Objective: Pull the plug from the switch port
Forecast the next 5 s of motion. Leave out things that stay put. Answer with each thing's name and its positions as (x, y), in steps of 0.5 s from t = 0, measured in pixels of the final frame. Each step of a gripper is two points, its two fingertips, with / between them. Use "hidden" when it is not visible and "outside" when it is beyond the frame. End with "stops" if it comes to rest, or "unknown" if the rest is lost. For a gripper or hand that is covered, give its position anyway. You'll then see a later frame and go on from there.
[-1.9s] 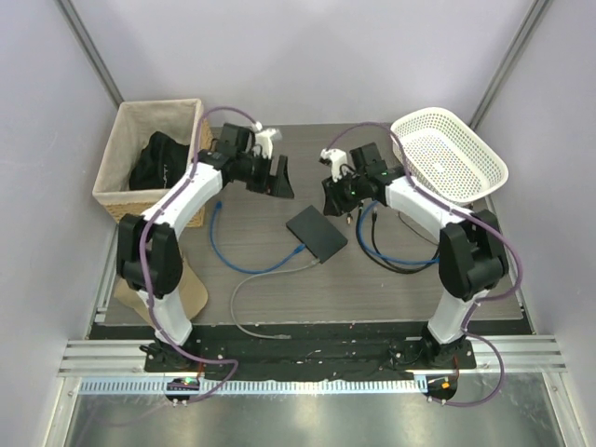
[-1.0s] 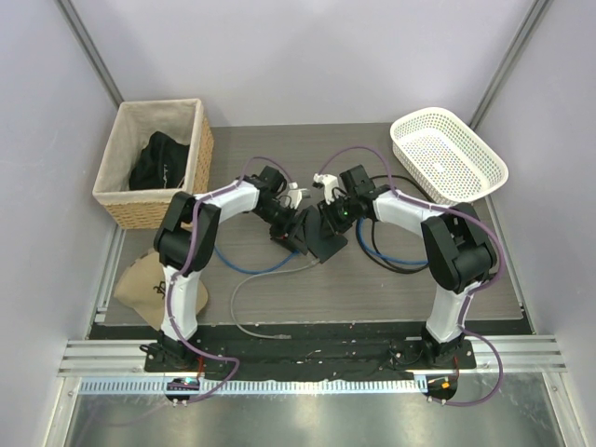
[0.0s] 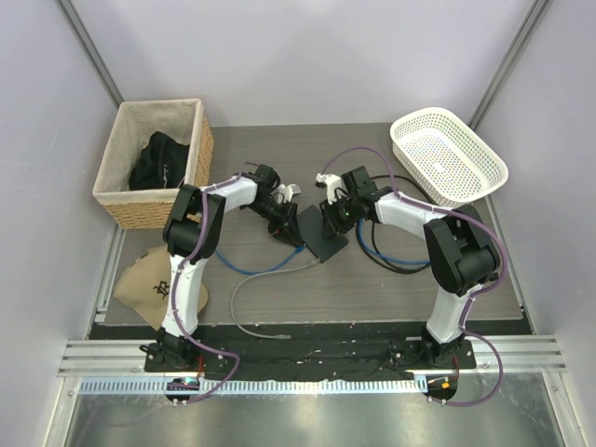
blue ethernet cable: (245, 251) (245, 251) (245, 251) (245, 251) (248, 253) (250, 254) (250, 255) (246, 258) (258, 225) (264, 213) (265, 211)
robot's left gripper: (300, 246)/(303, 245) (302, 243)/(302, 243) (293, 245)/(300, 240) (301, 244)/(307, 241) (304, 247)/(308, 246) (309, 248)/(311, 248) (308, 248)/(310, 248) (303, 250)/(304, 249) (297, 211)/(298, 211) (290, 184)/(305, 186) (228, 129)/(260, 129)
robot's right gripper: (323, 236)/(326, 234) (323, 236)/(326, 234) (323, 235)/(326, 234) (322, 235)/(325, 233) (321, 234)/(324, 232) (321, 232)/(323, 230) (321, 232)/(323, 230) (320, 232)/(323, 230) (321, 231)/(324, 229) (323, 232)/(328, 228) (274, 223)/(283, 207)

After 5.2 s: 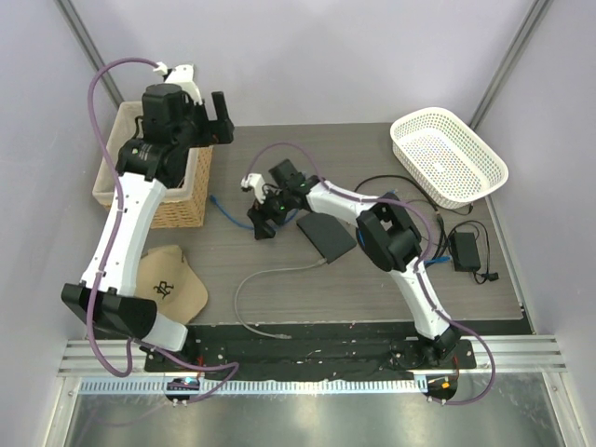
blue ethernet cable: (265, 211) (286, 186) (321, 142) (393, 218) (410, 239) stops
robot's left gripper: (198, 128)/(233, 125) (196, 135)/(232, 132) (208, 142)/(241, 140) (235, 150)/(263, 147) (252, 158)/(279, 157) (272, 205)/(290, 207) (301, 255)/(312, 255) (314, 261)/(322, 259) (322, 262)/(329, 261) stops
robot's right gripper: (256, 238)/(263, 220) (252, 219)/(253, 219) (296, 158)/(296, 158) (377, 221)/(378, 221) (382, 231)/(388, 226) (342, 217)/(355, 207) (337, 240)/(341, 238) (334, 245)/(337, 245) stops

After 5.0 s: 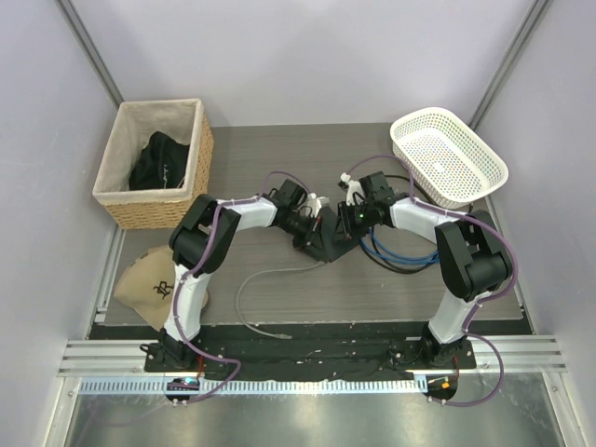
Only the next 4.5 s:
grey ethernet cable: (266, 296) (267, 294) (266, 293) (256, 285) (246, 208) (249, 217) (250, 220) (268, 198) (345, 158) (403, 204)
robot's left gripper: (325, 259)/(326, 259) (325, 255)/(326, 254) (322, 250)/(322, 250) (297, 227)/(297, 227) (281, 165)/(295, 165) (227, 176)/(252, 176) (219, 187)/(244, 188) (217, 191)/(241, 190) (232, 188)/(255, 184) (241, 182)/(268, 182)
robot's right gripper: (333, 241)/(335, 241) (333, 239)/(336, 239) (333, 238)/(336, 238) (333, 228)/(340, 226) (325, 206)/(335, 201) (282, 227)/(289, 218) (274, 203)/(281, 190) (284, 196)/(284, 196) (405, 183)/(407, 181) (379, 168)/(409, 162)

